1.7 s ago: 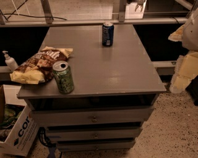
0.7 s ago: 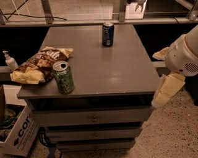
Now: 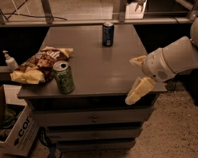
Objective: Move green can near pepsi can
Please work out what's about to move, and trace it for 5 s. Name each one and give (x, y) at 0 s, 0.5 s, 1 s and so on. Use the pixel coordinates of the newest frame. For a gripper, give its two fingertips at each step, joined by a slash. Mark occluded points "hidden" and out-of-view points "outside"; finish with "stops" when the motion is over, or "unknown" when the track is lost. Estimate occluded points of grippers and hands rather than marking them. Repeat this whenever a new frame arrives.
green can: (63, 77) (63, 77) (63, 77) (63, 77) (63, 77) (63, 77) (63, 77) (63, 77) (66, 76) (72, 73) (86, 70)
robot gripper: (130, 61)/(127, 103) (120, 61)/(116, 101) (110, 61)/(105, 100) (109, 61)/(102, 99) (102, 57)/(94, 96) (90, 57)/(83, 96) (79, 59)/(72, 96) (66, 65)/(62, 92) (64, 68)/(61, 85) (71, 66)/(67, 81) (84, 65)/(80, 77)

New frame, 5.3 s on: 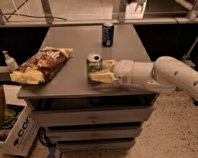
green can: (94, 69) (94, 69) (95, 69) (95, 61) (96, 52) (102, 52) (111, 46) (118, 41) (121, 38) (123, 36) (122, 35)
robot gripper: (92, 64)/(89, 75) (92, 64)/(89, 75) (93, 64)/(89, 75) (93, 56)/(89, 68) (94, 48)/(89, 60) (100, 48)/(95, 60) (110, 42)/(105, 53) (116, 36)/(111, 46) (119, 34)/(114, 44) (122, 32)/(117, 41) (120, 31)/(116, 39)

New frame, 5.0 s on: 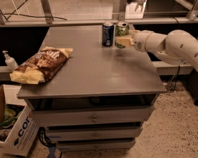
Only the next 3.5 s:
green can: (122, 35) (119, 38) stops
robot gripper: (120, 31)/(116, 39) (118, 35)/(113, 42) (118, 35)/(112, 42) (118, 35)/(112, 42) (118, 36)/(112, 43) (123, 36)/(112, 45) (134, 33)/(112, 48) (140, 31)/(117, 47)

